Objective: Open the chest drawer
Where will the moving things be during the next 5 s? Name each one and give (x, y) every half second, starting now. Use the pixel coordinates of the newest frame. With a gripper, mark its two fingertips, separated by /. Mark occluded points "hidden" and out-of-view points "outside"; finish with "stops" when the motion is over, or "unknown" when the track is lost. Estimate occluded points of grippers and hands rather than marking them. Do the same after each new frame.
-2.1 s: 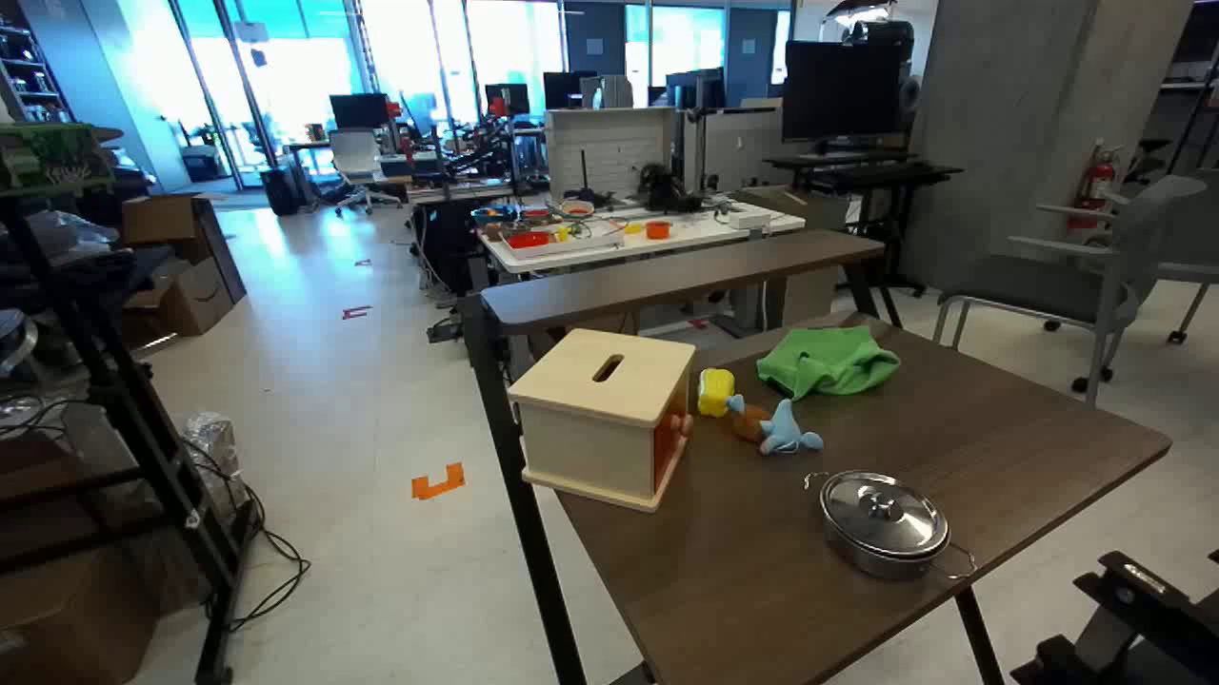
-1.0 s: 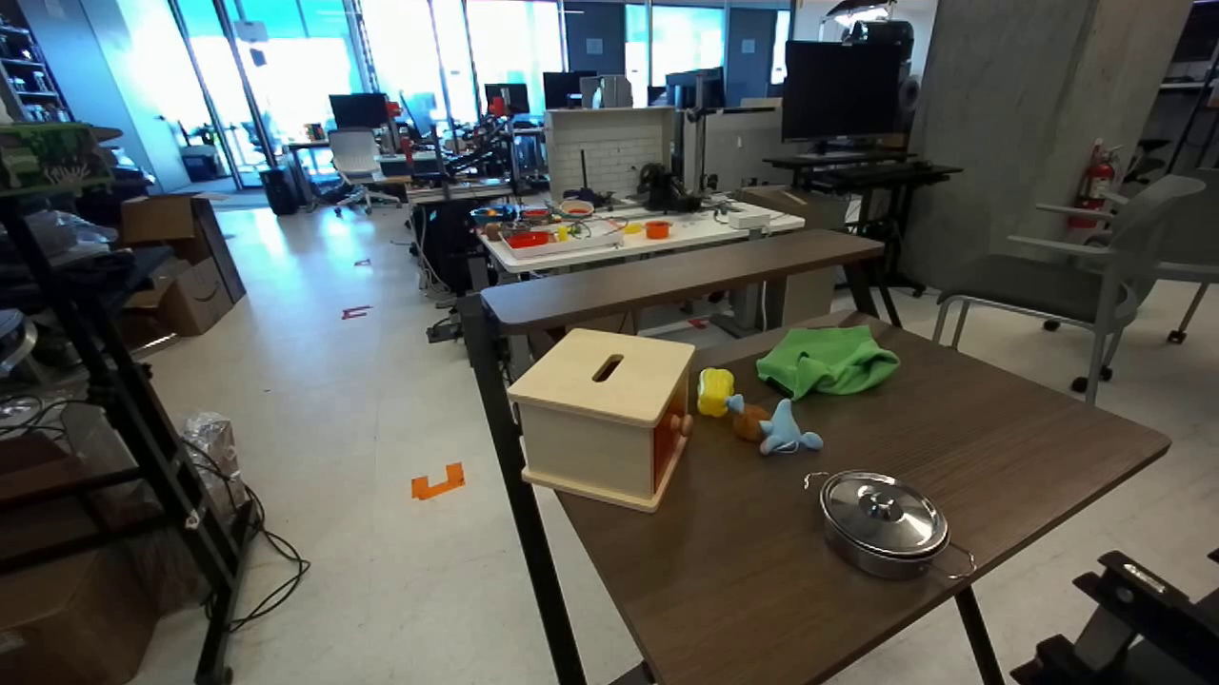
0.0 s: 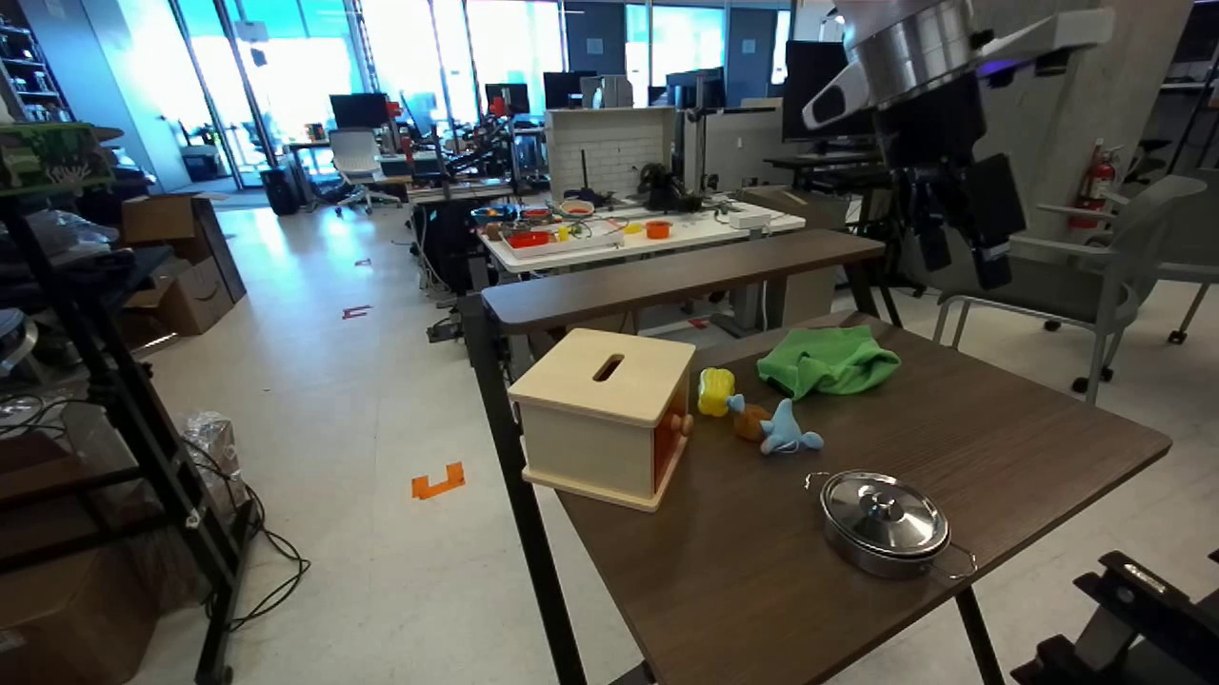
gripper: (944, 267)/(996, 284) (934, 267)/(984, 285) (865, 317)/(902, 350) (797, 388)/(817, 441) (776, 381)/(791, 440) (762, 387)/(787, 443) (755, 373)/(765, 423) (763, 369)/(767, 418) (755, 382)/(753, 432) (723, 395)/(707, 441) (707, 398)/(686, 442)

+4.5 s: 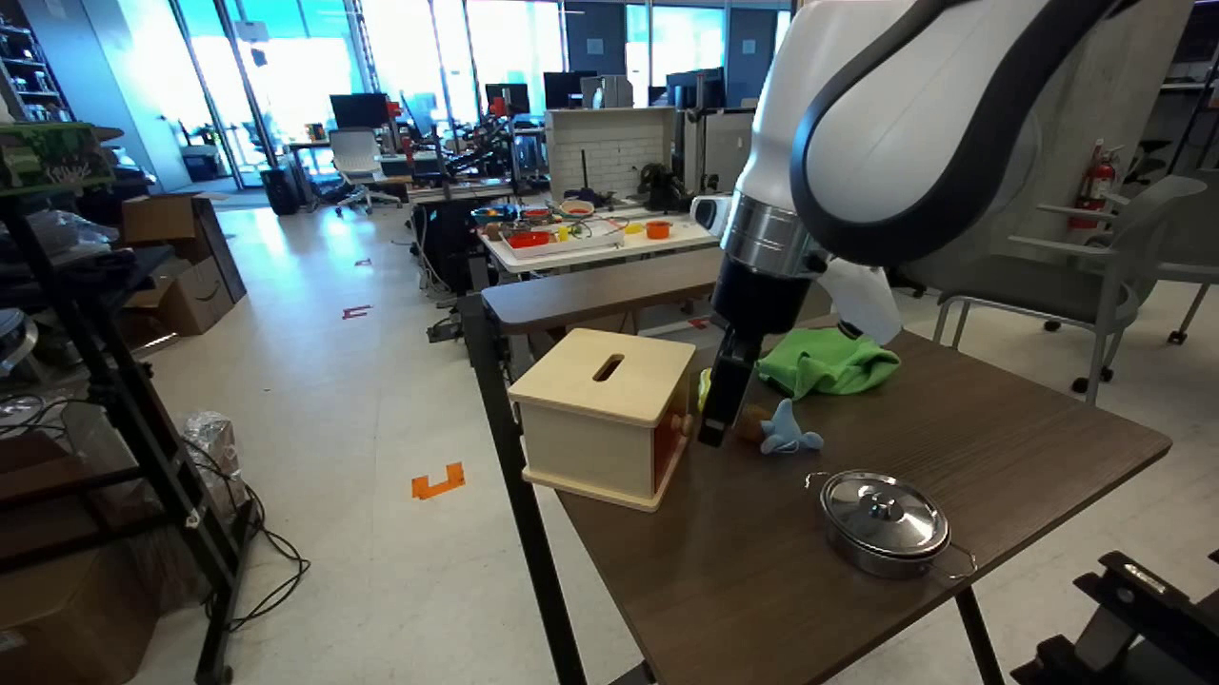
wooden drawer with red front: (609, 422) (609, 422) (609, 422) (610, 422) (611, 422) (620, 424) (631, 425) (639, 427) (647, 428) (655, 429) (665, 431)
gripper: (724, 394)/(709, 441) (708, 398)/(687, 442) (695, 418)/(681, 447) (685, 435)/(678, 449) (686, 436)/(679, 449) (696, 439)/(690, 453) (708, 442)/(702, 456) (715, 444)/(709, 459) (727, 445)/(721, 460) (732, 446)/(726, 461) (745, 451)/(740, 466)

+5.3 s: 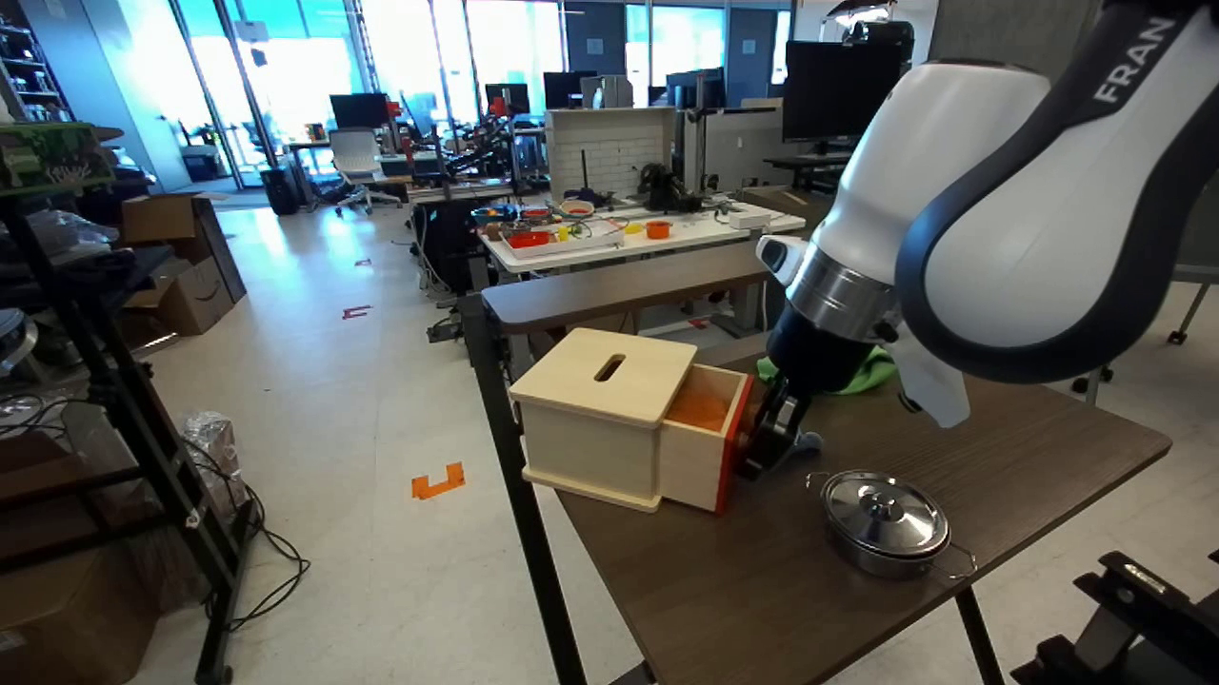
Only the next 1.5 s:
gripper: (753, 451)/(745, 474) (762, 433)/(744, 483) (748, 398)/(729, 453) (738, 319)/(712, 373)

